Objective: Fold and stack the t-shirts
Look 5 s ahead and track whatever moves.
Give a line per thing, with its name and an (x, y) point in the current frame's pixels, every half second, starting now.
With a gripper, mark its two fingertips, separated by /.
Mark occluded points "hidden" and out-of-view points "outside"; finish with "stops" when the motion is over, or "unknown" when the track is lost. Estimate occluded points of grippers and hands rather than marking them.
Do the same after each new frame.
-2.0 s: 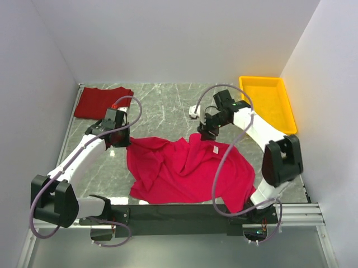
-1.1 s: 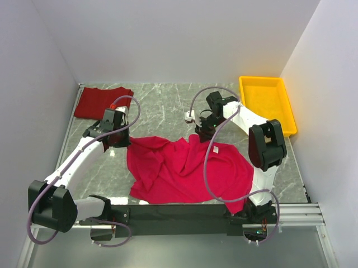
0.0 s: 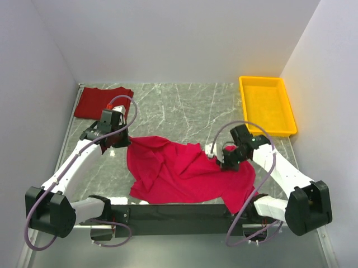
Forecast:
bright pink-red t-shirt: (189, 173) (189, 173) (189, 173) (189, 173) (186, 166) (176, 127) (181, 88) (189, 101) (192, 117) (189, 138) (187, 144)
robot's left gripper: (130, 143)/(130, 143) (131, 142)/(131, 142) (132, 143)/(132, 143) (132, 143)/(132, 143) (126, 139)/(126, 139) (86, 102)/(86, 102) (59, 70)/(59, 70) (71, 78)/(71, 78) (58, 83)/(58, 83) (106, 101)/(106, 101) (124, 122)/(124, 122)
robot's right gripper: (221, 170)/(221, 170) (217, 163)/(218, 153) (205, 155)/(210, 150) (204, 158)/(207, 155) (205, 131)/(205, 131) (245, 68)/(245, 68) (279, 36)/(279, 36) (286, 37)/(286, 37) (298, 31)/(298, 31) (247, 65)/(247, 65) (220, 102)/(220, 102)

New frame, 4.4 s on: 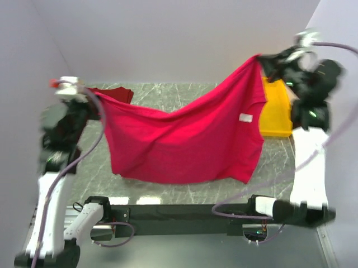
bright pink-red t-shirt: (189, 137) (188, 143) (186, 150) (186, 152) (186, 152) (186, 152) (186, 152) (186, 152) (185, 149) (181, 130) (194, 106)
robot's left gripper: (99, 94)/(99, 94) (124, 123)/(124, 123) (125, 116)/(125, 116) (108, 120)/(117, 117) (114, 129)/(120, 127) (114, 134)/(120, 132) (116, 128)/(122, 127) (118, 129)/(120, 129) (116, 120)/(116, 120) (103, 104)/(103, 104) (91, 78)/(91, 78)
robot's right gripper: (257, 56)/(257, 56) (220, 103)/(220, 103) (220, 98)/(220, 98) (221, 102)/(221, 102) (220, 102)/(220, 102) (219, 104)/(219, 104) (219, 102)/(219, 102) (219, 103)/(219, 103) (222, 101)/(222, 101) (245, 71)/(245, 71) (283, 39)/(283, 39)

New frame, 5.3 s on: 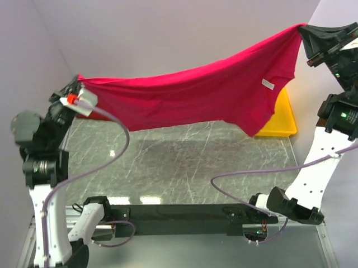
bright pink-red t-shirt: (202, 91) (197, 119) (185, 144) (178, 154) (177, 153) (176, 150) (174, 145) stops
robot's left gripper: (79, 75)/(79, 75) (34, 70)/(34, 70) (95, 100)/(95, 100) (109, 121)/(109, 121) (107, 117)/(107, 117) (107, 115)/(107, 115) (106, 110)/(106, 110) stops
robot's right gripper: (302, 24)/(302, 24) (320, 17)/(320, 17) (249, 71)/(249, 71) (220, 103)/(220, 103) (218, 97)/(218, 97) (221, 96)/(221, 96) (221, 93)/(221, 93) (221, 89)/(221, 89) (220, 88)/(220, 88) (218, 92)/(218, 92) (219, 94)/(219, 94)

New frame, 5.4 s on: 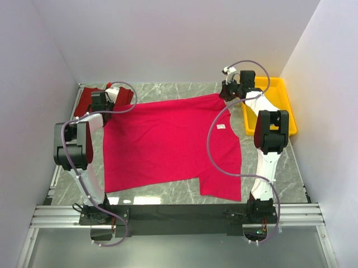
robot's left gripper: (106, 111)/(106, 111) (105, 111)/(105, 111) (105, 111)/(105, 111) (105, 111)/(105, 111) (105, 109)/(105, 109) (105, 110)/(105, 110) (105, 111)/(105, 111) (106, 114)/(106, 114) (104, 115)/(104, 115) (104, 117)/(104, 117) (104, 119)/(104, 119)
robot's right gripper: (220, 96)/(220, 96) (219, 97)/(219, 97) (222, 91)/(222, 91) (218, 96)/(218, 96) (217, 92)/(217, 92) (213, 96)/(213, 96) (218, 98)/(218, 98) (219, 103)/(219, 103) (221, 104)/(221, 104) (222, 106)/(222, 106) (222, 108)/(222, 108)

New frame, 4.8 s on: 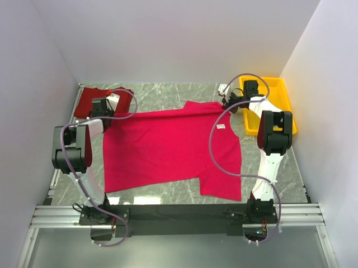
robot's left gripper: (104, 119)/(104, 119) (102, 119)/(102, 119) (101, 121)/(101, 121) (102, 123)/(102, 123) (102, 122)/(102, 122) (88, 118)/(105, 121) (81, 124)/(100, 119) (86, 125)/(103, 117) (89, 128)/(105, 120) stops
robot's right gripper: (222, 108)/(222, 108) (222, 108)/(222, 108) (223, 107)/(223, 107) (223, 107)/(223, 107) (223, 109)/(223, 109) (226, 110)/(229, 104) (205, 95)/(210, 91) (198, 104)/(206, 101) (199, 108)/(206, 105) (200, 110)/(208, 106) (203, 107)/(210, 100)

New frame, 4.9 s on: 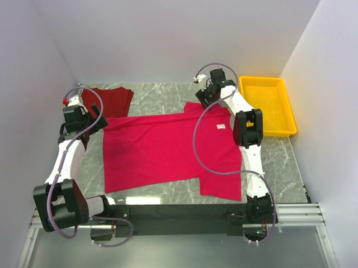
robot's left gripper: (89, 128)/(105, 120) (90, 128)/(106, 120) (90, 128)/(106, 120) (90, 128)/(106, 120) (91, 128)/(107, 120) (92, 128)/(107, 120) (93, 131)/(109, 123) (93, 132)/(109, 124) (94, 136)/(110, 128) stops
robot's right gripper: (203, 108)/(209, 101) (203, 103)/(209, 96) (203, 108)/(208, 102) (204, 106)/(204, 106) (204, 100)/(204, 100) (205, 113)/(205, 113) (211, 133)/(212, 126) (201, 115)/(207, 111) (200, 121)/(207, 119) (202, 120)/(202, 120) (202, 121)/(202, 121)

